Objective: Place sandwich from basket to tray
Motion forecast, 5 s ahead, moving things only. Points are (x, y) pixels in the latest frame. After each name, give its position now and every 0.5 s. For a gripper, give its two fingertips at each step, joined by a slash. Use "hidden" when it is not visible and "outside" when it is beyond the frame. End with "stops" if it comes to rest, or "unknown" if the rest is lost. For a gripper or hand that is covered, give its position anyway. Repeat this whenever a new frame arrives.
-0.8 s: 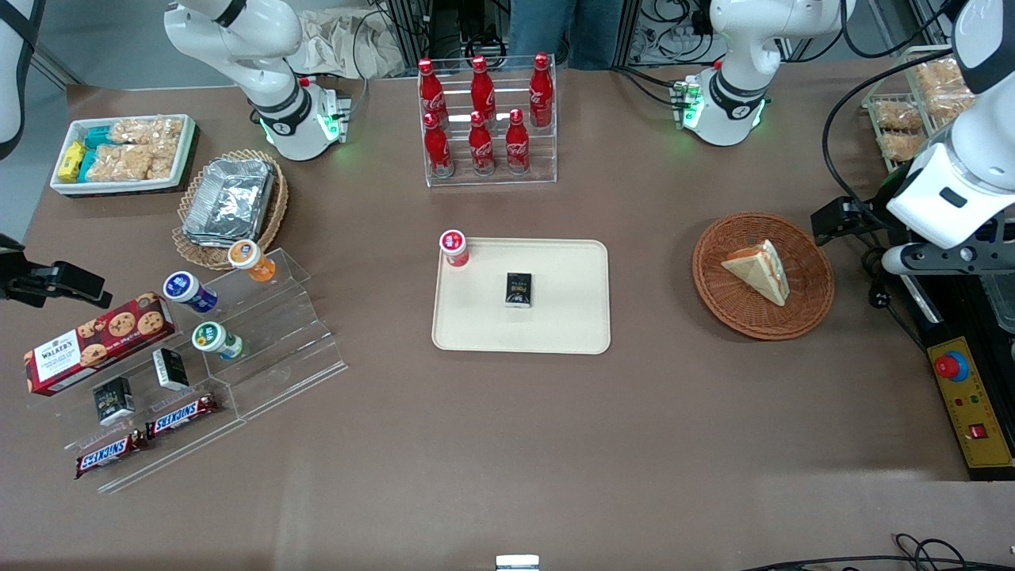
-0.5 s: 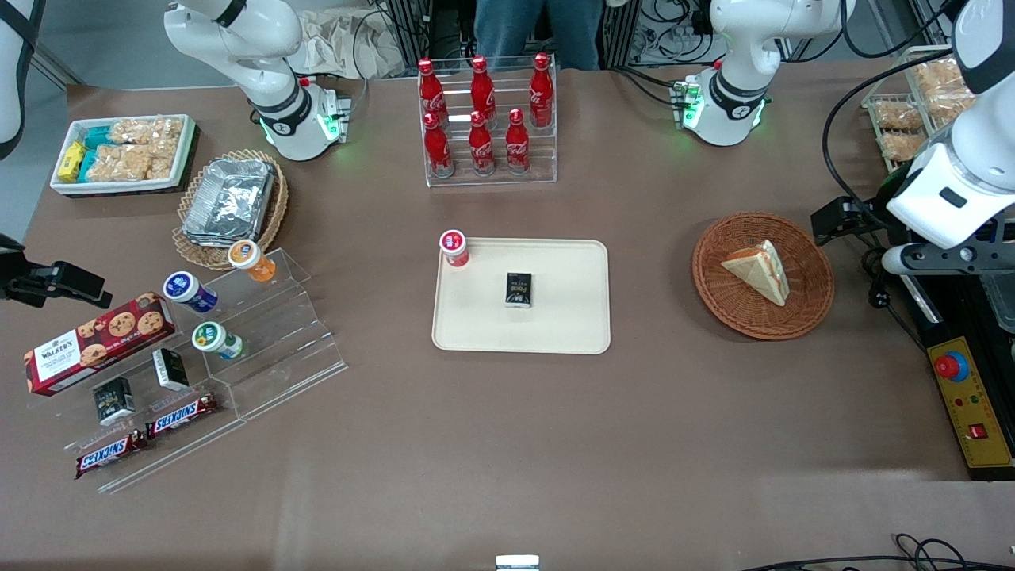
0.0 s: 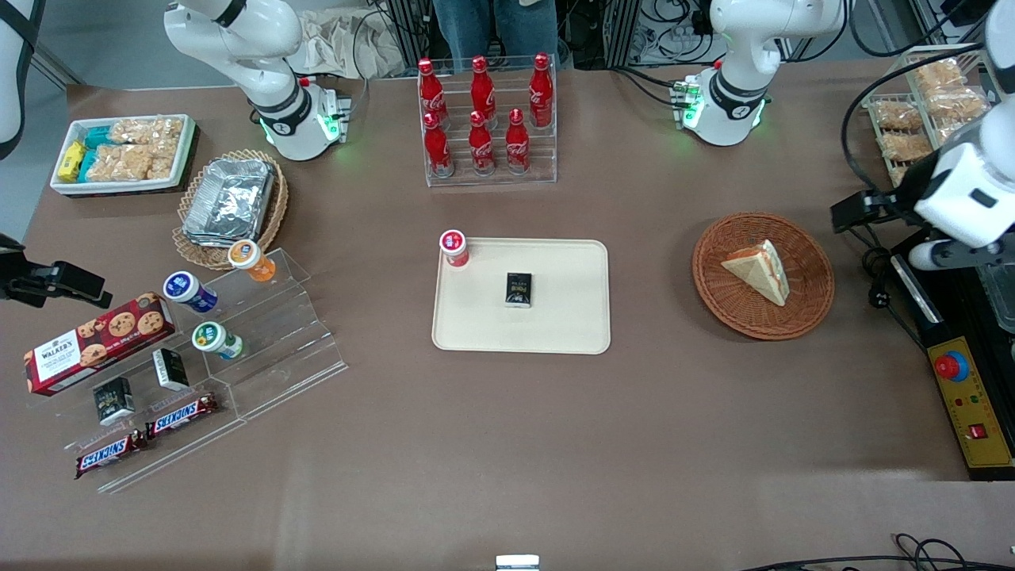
gripper: (835, 228)/(901, 221) (880, 212)/(936, 193) (832, 202)/(872, 174) (790, 232)/(820, 199) (763, 254)/(788, 223) (751, 266)/(774, 237) (747, 269)/(770, 240) (755, 262)/(779, 232) (757, 260)/(782, 231) (753, 266)/(777, 237) (754, 264)/(766, 250)

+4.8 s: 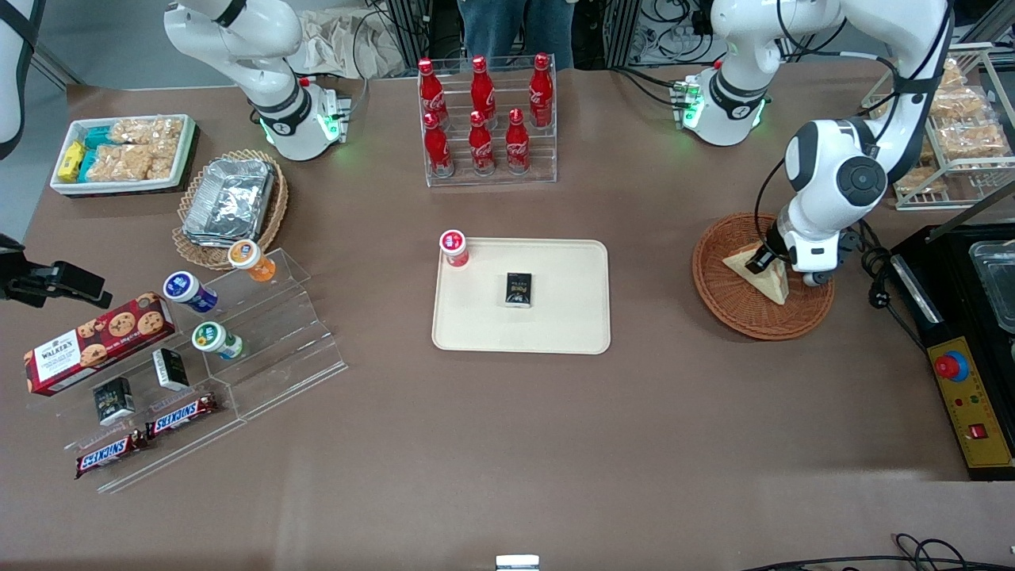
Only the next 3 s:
triangular wrapped sandwich: (760, 270) (711, 259) (662, 249) (600, 266) (588, 287) stops
gripper: (752, 266)/(770, 245) (757, 254)/(769, 244) (681, 214)/(691, 213) (595, 234)/(604, 235) (584, 267)/(593, 268) (579, 269)/(604, 270) (585, 267)/(636, 264)

